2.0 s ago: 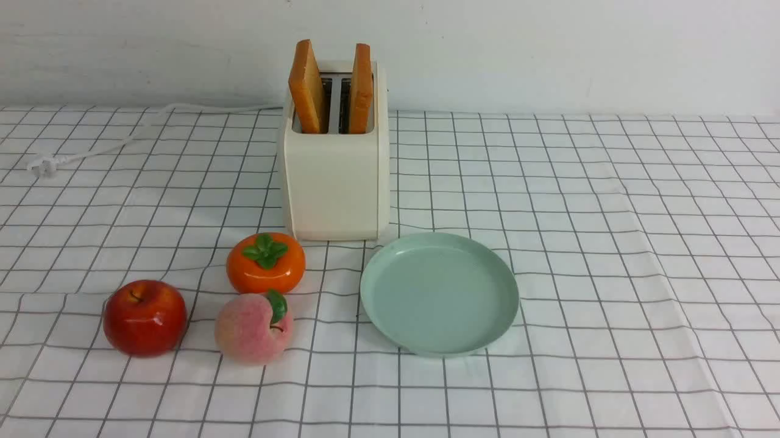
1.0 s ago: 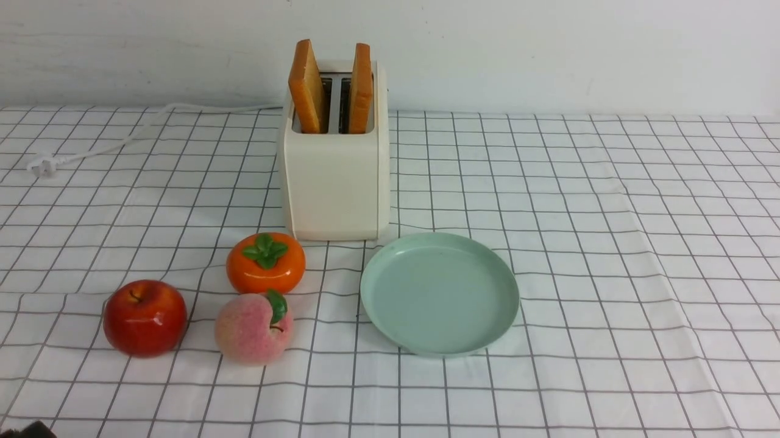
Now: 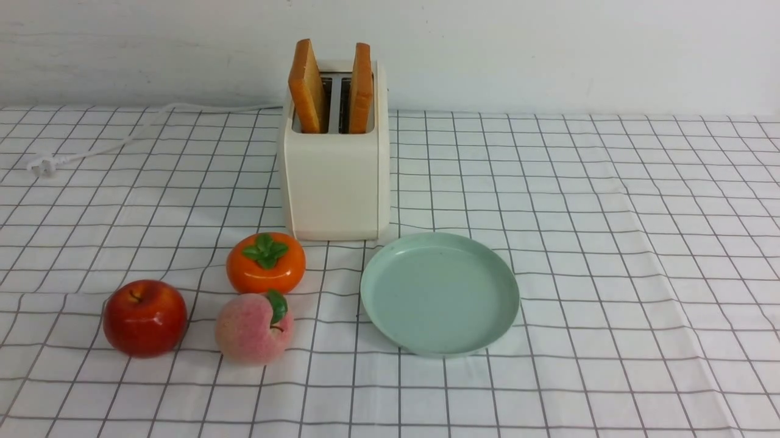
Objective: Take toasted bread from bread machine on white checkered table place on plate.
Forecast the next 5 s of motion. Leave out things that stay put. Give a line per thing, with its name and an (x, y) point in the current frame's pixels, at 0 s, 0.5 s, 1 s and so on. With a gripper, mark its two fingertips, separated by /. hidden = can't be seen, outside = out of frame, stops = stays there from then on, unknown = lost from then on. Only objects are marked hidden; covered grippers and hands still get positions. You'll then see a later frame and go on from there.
toasted bread slice: (307, 91) (307, 91) (307, 91) (303, 74) (293, 32) (303, 61) (483, 273) (469, 274) (446, 282) (431, 287) (431, 287)
robot's left gripper: outside (121, 110)/(121, 110) (250, 67)/(276, 65) (291, 69)/(329, 67) (310, 58)/(319, 57) (289, 0)/outside (478, 231)/(489, 231) (462, 235)/(474, 235) (430, 246)/(480, 253) (389, 121)/(411, 126) (177, 112)/(177, 112)
robot's right gripper: outside outside (771, 109)/(773, 108) (767, 96)/(770, 95) (767, 96)/(770, 95) outside outside outside outside outside (573, 183)/(576, 183)

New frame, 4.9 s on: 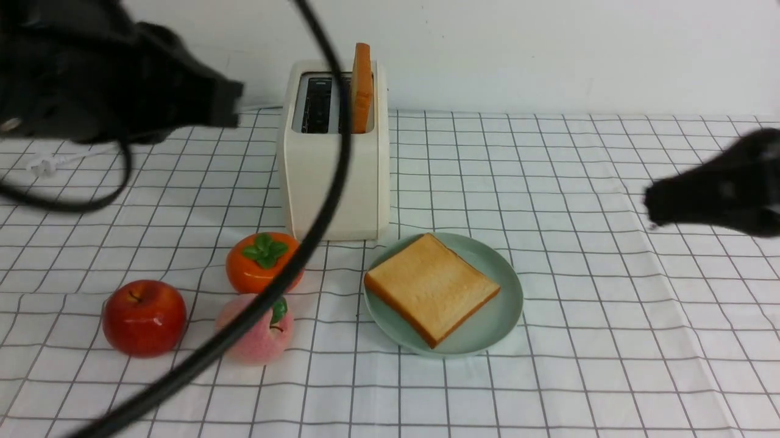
toasted bread slice: (361, 92) (361, 92) (361, 92) (365, 89) (364, 18) (494, 187) (441, 241) (432, 280) (435, 286) stops
robot's left gripper: (220, 94)/(220, 94) (115, 181)/(115, 181) (113, 172)/(113, 172) (113, 171)/(113, 171) (114, 172)/(114, 172) (111, 211)/(111, 211) (113, 227)/(113, 227) (113, 227)/(113, 227) (55, 247)/(55, 247) outside (19, 427)/(20, 427)
robot's right gripper: (651, 205)/(654, 204) (379, 100)/(395, 98) (343, 91)/(383, 90) (367, 85)/(377, 86) outside (501, 143)/(513, 142) (445, 221)/(452, 225) (457, 240)/(482, 251) (663, 179)/(684, 177) outside outside

